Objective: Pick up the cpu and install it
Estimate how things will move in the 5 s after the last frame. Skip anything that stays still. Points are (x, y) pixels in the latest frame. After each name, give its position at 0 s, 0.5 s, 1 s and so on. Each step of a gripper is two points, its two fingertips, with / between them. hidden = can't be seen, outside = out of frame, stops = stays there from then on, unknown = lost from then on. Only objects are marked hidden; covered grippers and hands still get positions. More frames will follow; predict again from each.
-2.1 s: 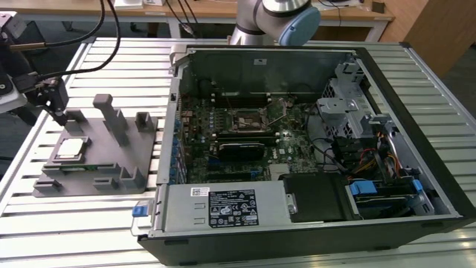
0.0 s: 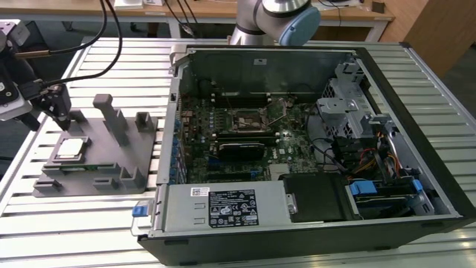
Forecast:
gripper: (68, 131)/(42, 132) (69, 132)/(43, 134) (72, 134)/(43, 135) (73, 136)/(45, 138) (75, 138)/(47, 140) (77, 140)/(49, 142) (79, 142)/(51, 144) (81, 144)/(51, 146) (83, 146)/(52, 147) stops

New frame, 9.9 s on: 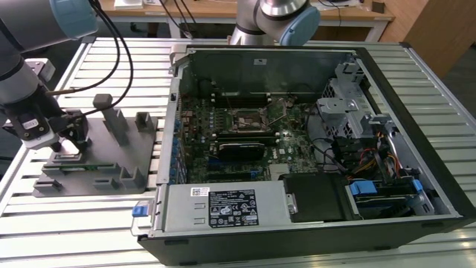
silver square CPU: (70, 148) (68, 146) (67, 144) (66, 144) (66, 143) (65, 143) (65, 142) (64, 141) (63, 140) stops
gripper: (84, 151)/(63, 152) (82, 149)/(61, 150) (82, 148)/(61, 150) (81, 148)/(61, 149) (81, 148)/(60, 149) (81, 147)/(60, 149) (80, 147)/(59, 148) (79, 146)/(58, 147) (79, 145)/(57, 146) stops

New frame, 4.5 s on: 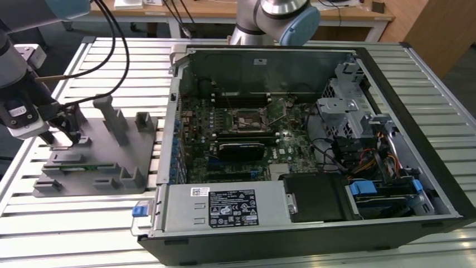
silver square CPU: (62, 139) (60, 138) (59, 136) (58, 135) (57, 133) (55, 132) (54, 131) (53, 130) (52, 128) (50, 126) (49, 125)
gripper: (78, 143)/(56, 145) (77, 142)/(55, 143) (76, 141)/(54, 142) (75, 140)/(53, 141) (74, 138)/(52, 139) (72, 137)/(50, 138) (71, 135)/(49, 136) (70, 134)/(47, 135) (69, 133)/(46, 134) (68, 131)/(45, 132) (67, 130)/(44, 131)

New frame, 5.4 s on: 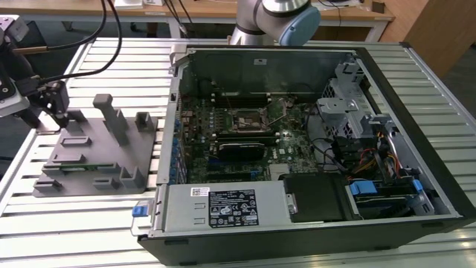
silver square CPU: (48, 124) (47, 122) (45, 120) (43, 118) (42, 117) (40, 115) (39, 113) (36, 110) (33, 106) (30, 103) (25, 98)
gripper: (66, 128)/(42, 129) (64, 127)/(41, 128) (63, 125)/(39, 126) (62, 123)/(38, 124) (60, 121)/(36, 123) (59, 120)/(35, 121) (57, 118)/(33, 119) (55, 115)/(31, 116) (53, 112)/(28, 113) (50, 108)/(24, 109) (47, 103)/(21, 104)

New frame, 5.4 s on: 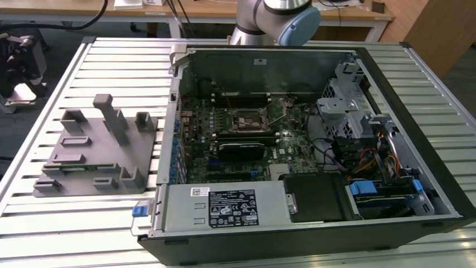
silver square CPU: (22, 95) (18, 89) (15, 84) (13, 80) (16, 78) (21, 78) (28, 78) (33, 78) (37, 78) (40, 78) (43, 79)
gripper: (44, 99)/(18, 100) (41, 94)/(13, 94) (38, 90)/(10, 90) (35, 86)/(7, 86) (36, 84)/(8, 85) (44, 84)/(16, 85) (51, 84)/(23, 85) (55, 84)/(27, 85) (59, 84)/(31, 85) (61, 85)/(33, 85) (64, 85)/(36, 86)

